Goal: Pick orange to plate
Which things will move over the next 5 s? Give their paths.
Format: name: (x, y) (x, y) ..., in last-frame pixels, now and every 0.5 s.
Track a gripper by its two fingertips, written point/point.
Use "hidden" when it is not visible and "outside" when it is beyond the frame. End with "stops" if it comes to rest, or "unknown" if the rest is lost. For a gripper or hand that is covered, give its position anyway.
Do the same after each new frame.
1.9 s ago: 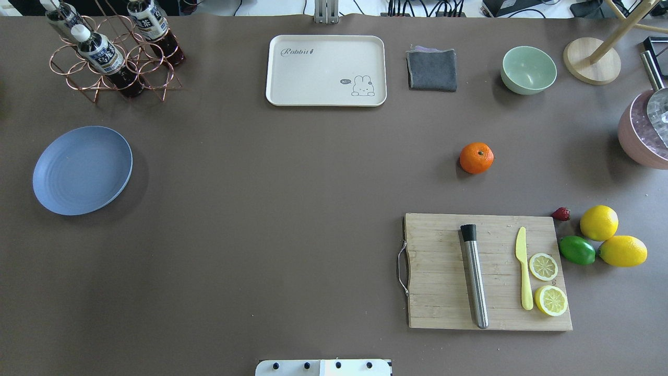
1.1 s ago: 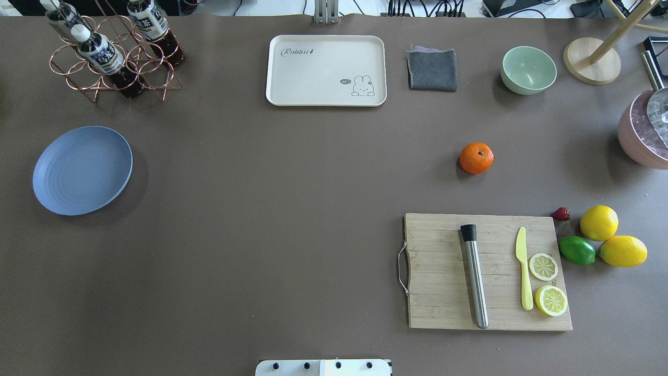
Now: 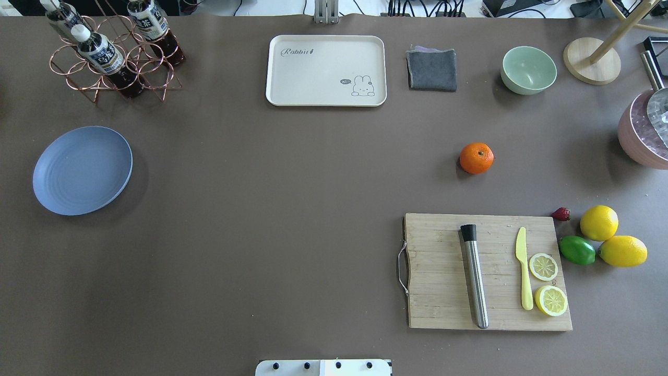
blue plate: (82, 170) (82, 170) (82, 170) (82, 170) (83, 170) (88, 172) (94, 169) (105, 156) (123, 135) (204, 141) (266, 171)
robot's left gripper: outside outside outside/(16, 147) (24, 153)/(53, 155) (31, 162)/(60, 164) (42, 169)/(66, 171) (57, 170)/(59, 170) (65, 150)/(67, 149) (100, 130)/(101, 130) (179, 151)/(181, 150) (259, 185)/(261, 185)
robot's right gripper: outside outside outside outside outside outside outside outside (666, 105)/outside (584, 96)/(625, 96) (540, 99)/(581, 98)

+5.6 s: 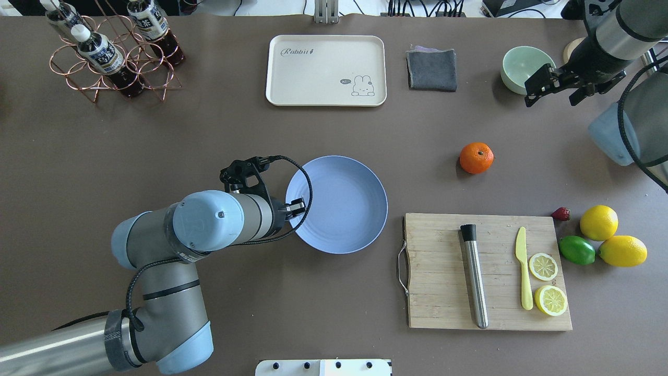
blue plate: (336, 205) (333, 188) (329, 181) stops
orange: (476, 158) (476, 158) (476, 158) (476, 158) (476, 158) (476, 158) (476, 158) (476, 158) (470, 154) (425, 137) (373, 140)
robot's left gripper: (291, 213)/(293, 213) (290, 198)/(292, 197) (279, 193)/(292, 187) (265, 188)/(300, 174) (258, 176)/(294, 165) (256, 171)/(292, 161) (256, 171)/(292, 161) (256, 171)/(292, 161) (249, 159)/(286, 150) (194, 115)/(233, 118) (134, 100)/(174, 105)
robot's right gripper: (527, 104)/(568, 102) (525, 106)/(566, 105) (519, 112)/(560, 109) (494, 113)/(531, 112) (463, 127)/(499, 128) (458, 143)/(494, 142) (461, 150)/(496, 150) (459, 155)/(493, 154) (452, 149)/(480, 149) (411, 130)/(442, 131) (358, 134)/(389, 137)

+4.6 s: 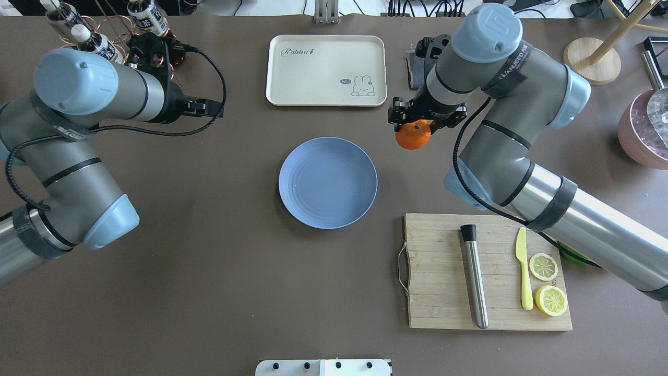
orange: (413, 133) (366, 145) (341, 167) (331, 178) stops
robot's left gripper: (178, 106)/(217, 111) (123, 103)/(163, 107) (72, 102)/(112, 108) (36, 96)/(77, 104) (30, 96)/(72, 103) outside/(14, 106) outside outside outside stops
robot's right gripper: (397, 129)/(427, 131) (348, 138)/(379, 140) (324, 163)/(355, 162) (318, 176)/(347, 174) (306, 176)/(344, 176) (332, 134)/(373, 137) (466, 91)/(510, 86) (641, 84)/outside outside outside outside

